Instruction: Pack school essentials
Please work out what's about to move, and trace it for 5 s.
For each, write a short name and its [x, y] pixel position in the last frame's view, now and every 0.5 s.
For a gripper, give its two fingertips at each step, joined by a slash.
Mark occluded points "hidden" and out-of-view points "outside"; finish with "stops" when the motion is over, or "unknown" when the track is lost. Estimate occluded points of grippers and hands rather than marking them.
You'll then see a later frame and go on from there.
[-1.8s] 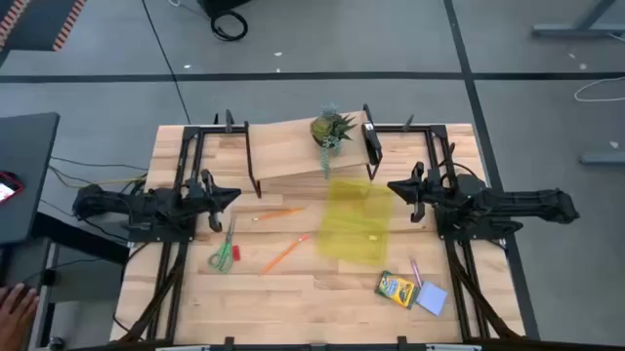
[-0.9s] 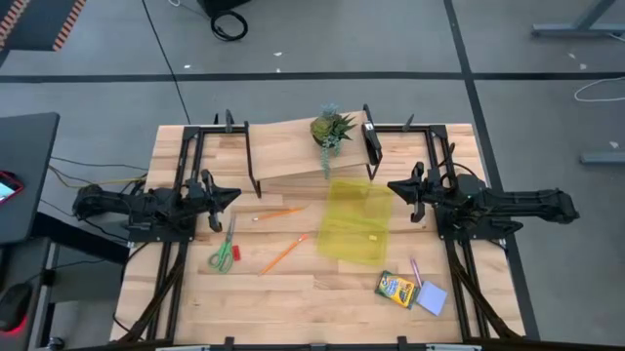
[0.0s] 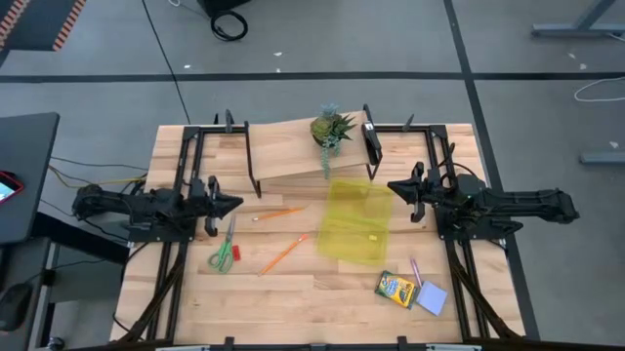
robot's left gripper: [243, 200]/[243, 202] [247, 209]/[247, 211] [248, 200]/[248, 203] [246, 195]/[247, 195] [248, 202]/[250, 204] [255, 213]/[257, 217] [256, 221]/[258, 227] [272, 244]/[273, 250] [283, 247]/[287, 253] [294, 237]/[301, 246] [302, 232]/[309, 240]
robot's right gripper: [388, 184]/[388, 183] [388, 184]/[388, 183] [390, 176]/[390, 175] [398, 160]/[398, 160] [381, 165]/[381, 164] [383, 166]/[383, 165] [385, 157]/[385, 156] [384, 160]/[385, 159] [383, 169]/[383, 168] stops

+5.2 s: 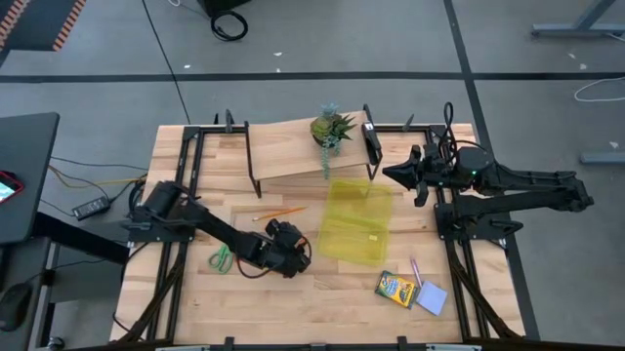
orange pencil with eraser cap: [284, 254] [284, 254] [284, 254] [285, 256] [287, 253] [301, 248] [314, 242] [335, 243] [339, 247] [341, 247] [344, 241]
robot's left gripper: [301, 233]/[308, 241] [305, 236]/[309, 240] [306, 241]/[307, 242] [308, 242]/[309, 243] [311, 238]/[312, 240] [322, 231]/[323, 233] [347, 233]/[348, 235] [368, 238]/[369, 241] [373, 242]/[373, 245] stops
robot's right gripper: [383, 171]/[383, 170] [384, 172]/[383, 171] [384, 171]/[384, 170] [384, 171]/[384, 170] [384, 170]/[384, 170] [385, 170]/[384, 169] [386, 163]/[385, 162] [386, 163]/[386, 162] [386, 165]/[385, 163] [388, 162]/[388, 161] [395, 157]/[395, 156]

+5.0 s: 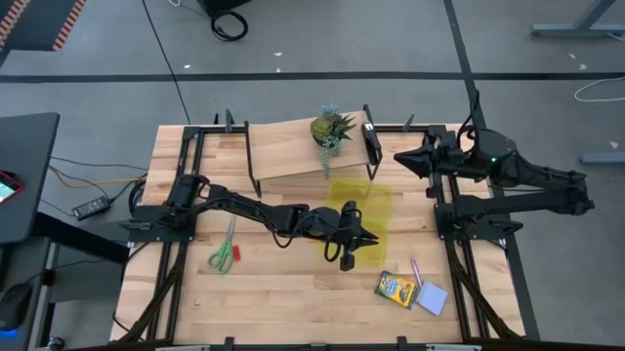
orange pencil with eraser cap: [344, 241] [358, 242] [361, 243] [358, 245] [355, 247] stops
robot's left gripper: [377, 239]/[377, 242] [386, 241]/[386, 243] [391, 249]/[391, 252] [385, 257]/[385, 259] [382, 257]/[382, 260] [383, 257]/[382, 261] [384, 254]/[383, 261] [379, 247]/[379, 253] [364, 243]/[364, 249] [332, 239]/[331, 243] [311, 239]/[311, 242]

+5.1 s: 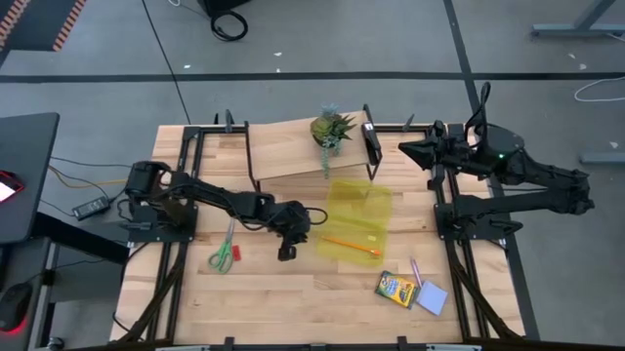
robot's left gripper: [307, 238]/[307, 241] [286, 231]/[287, 235] [272, 228]/[273, 231] [264, 216]/[265, 219] [262, 207]/[265, 214] [262, 206]/[265, 211] [262, 204]/[265, 212] [269, 206]/[272, 213] [272, 211]/[274, 217] [275, 216]/[275, 216] [281, 218]/[281, 219]
robot's right gripper: [398, 146]/[398, 145] [392, 146]/[393, 145] [388, 143]/[388, 142] [384, 145]/[385, 144] [384, 145]/[385, 144] [384, 145]/[385, 144] [381, 147]/[381, 145] stops

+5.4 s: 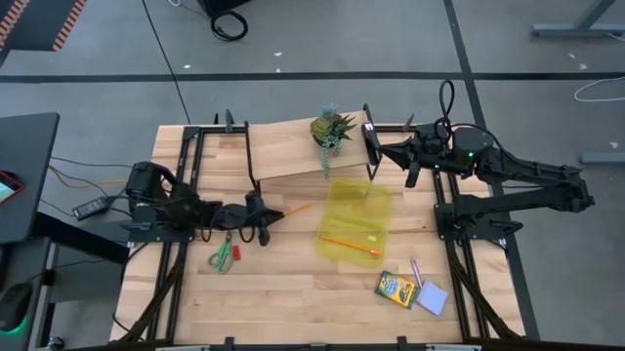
orange pencil: [287, 214] [312, 223] [341, 235] [358, 243] [357, 246] [354, 247] stops
robot's left gripper: [284, 215]/[284, 216] [306, 225]/[306, 226] [335, 233]/[335, 234] [355, 240]/[356, 241] [354, 245]/[354, 246] [348, 250]/[348, 251] [345, 249]/[344, 250] [345, 250]/[344, 252] [345, 250]/[344, 256] [334, 249]/[334, 252] [295, 263]/[295, 264]
robot's right gripper: [380, 148]/[380, 147] [380, 148]/[380, 147] [379, 153]/[380, 152] [395, 149]/[395, 148] stops

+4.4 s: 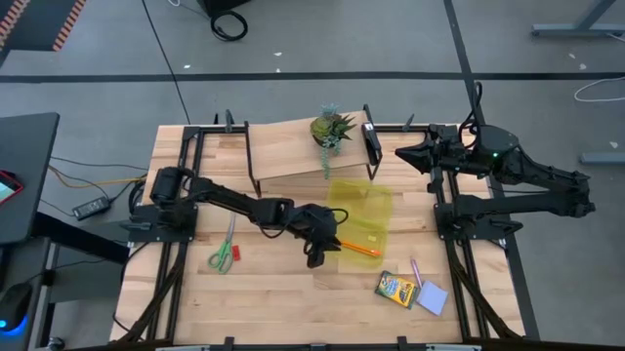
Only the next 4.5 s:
robot's left gripper: [340, 246]/[340, 250] [304, 263]/[303, 265] [263, 263]/[264, 264] [230, 262]/[233, 264] [216, 257]/[225, 261] [218, 257]/[226, 261] [219, 261]/[228, 264] [213, 266]/[222, 268] stops
robot's right gripper: [396, 152]/[396, 151] [396, 152]/[396, 151] [397, 148]/[397, 147] [399, 142]/[399, 141] [399, 141]/[399, 140] [400, 139]/[400, 138] stops

